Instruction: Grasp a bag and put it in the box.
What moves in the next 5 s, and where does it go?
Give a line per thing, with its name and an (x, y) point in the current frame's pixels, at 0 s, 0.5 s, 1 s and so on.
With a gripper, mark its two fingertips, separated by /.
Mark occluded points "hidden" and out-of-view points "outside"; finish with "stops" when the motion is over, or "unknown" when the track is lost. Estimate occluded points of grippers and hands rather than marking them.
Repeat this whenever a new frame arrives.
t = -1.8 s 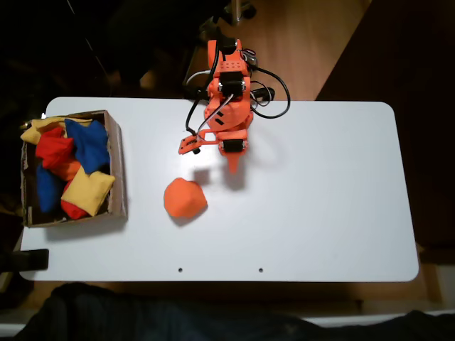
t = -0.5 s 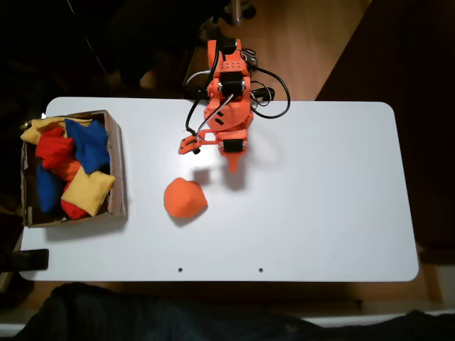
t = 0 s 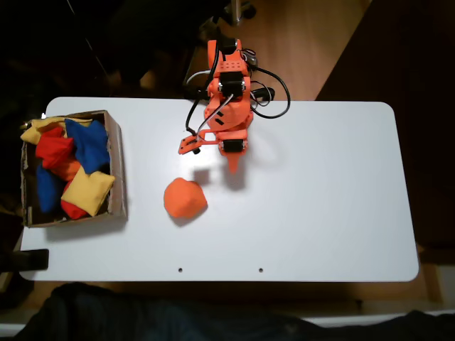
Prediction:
gripper: (234, 172)/(234, 172) (234, 172)/(234, 172) (234, 172)/(234, 172) (235, 172)/(235, 172) (235, 174)/(235, 174) (235, 175)/(235, 175) (228, 180)/(228, 180) (214, 185)/(214, 185) (205, 186)/(205, 186) (197, 184)/(197, 184) (194, 184)/(194, 184)

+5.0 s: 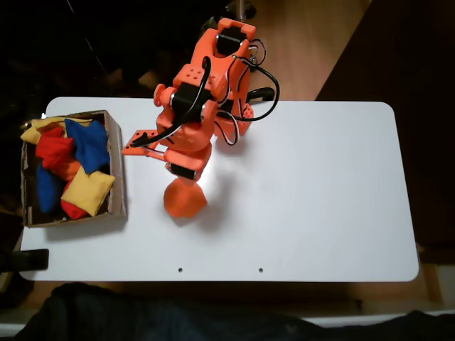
gripper: (194, 184)/(194, 184) (191, 184)/(191, 184) (185, 185)/(185, 186) (181, 185)/(182, 187) (179, 185)/(184, 194) (177, 184)/(191, 209) (178, 179)/(198, 212) (179, 174)/(204, 207) (178, 172)/(206, 208) (176, 177)/(202, 213) (173, 179)/(198, 215)

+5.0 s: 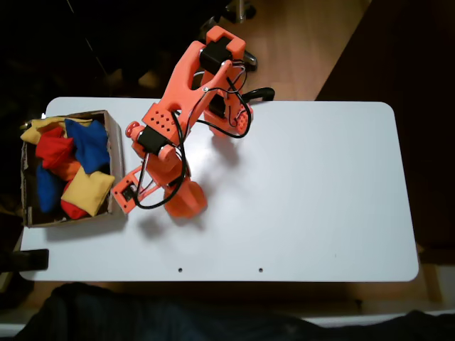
orange bean bag: (185, 198) (185, 198) (185, 198) (185, 198) (185, 198) (183, 197) (180, 194) (178, 193) (176, 190) (169, 191) (163, 188)
gripper: (173, 179)/(198, 215) (173, 183)/(197, 218) (172, 187)/(195, 221) (177, 184)/(202, 216) (178, 185)/(200, 213) (177, 186)/(193, 204) (177, 186)/(189, 201) (177, 186)/(186, 199) (176, 186)/(185, 199) (170, 188)/(175, 203) (164, 184)/(168, 200)

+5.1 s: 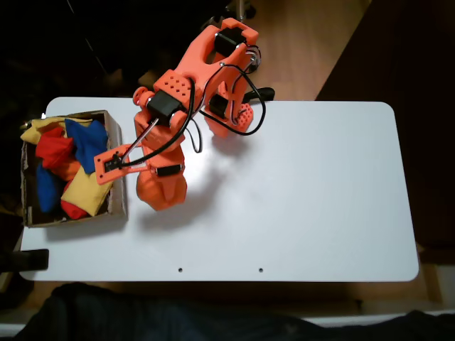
orange bean bag: (161, 187) (147, 168) (128, 149) (105, 138) (83, 139) (65, 145) (51, 150) (41, 155) (36, 160) (34, 163) (33, 169)
gripper: (164, 182)/(167, 198) (150, 165)/(152, 182) (131, 148)/(131, 164) (111, 139)/(108, 155) (90, 139)/(84, 154) (72, 147)/(63, 162) (57, 149)/(46, 164) (46, 155)/(34, 170) (41, 160)/(28, 175) (37, 163)/(24, 178) (35, 167)/(23, 182)

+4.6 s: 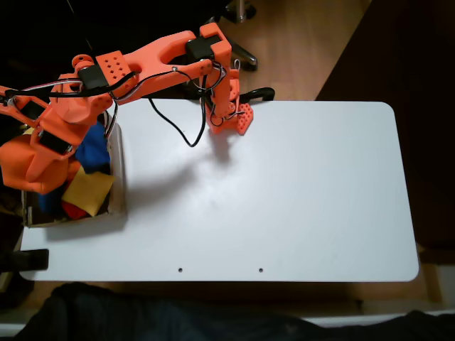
orange bean bag: (33, 164) (33, 170) (33, 176) (41, 178) (55, 178) (61, 175) (66, 174) (53, 188) stops
gripper: (36, 163)/(23, 178) (33, 169)/(21, 184) (34, 176)/(22, 191) (53, 180)/(43, 194) (58, 179)/(50, 194) (65, 175)/(57, 191) (70, 174)/(61, 192) (56, 174)/(44, 195) (57, 172)/(43, 193) (73, 169)/(53, 186) (73, 158)/(43, 166)

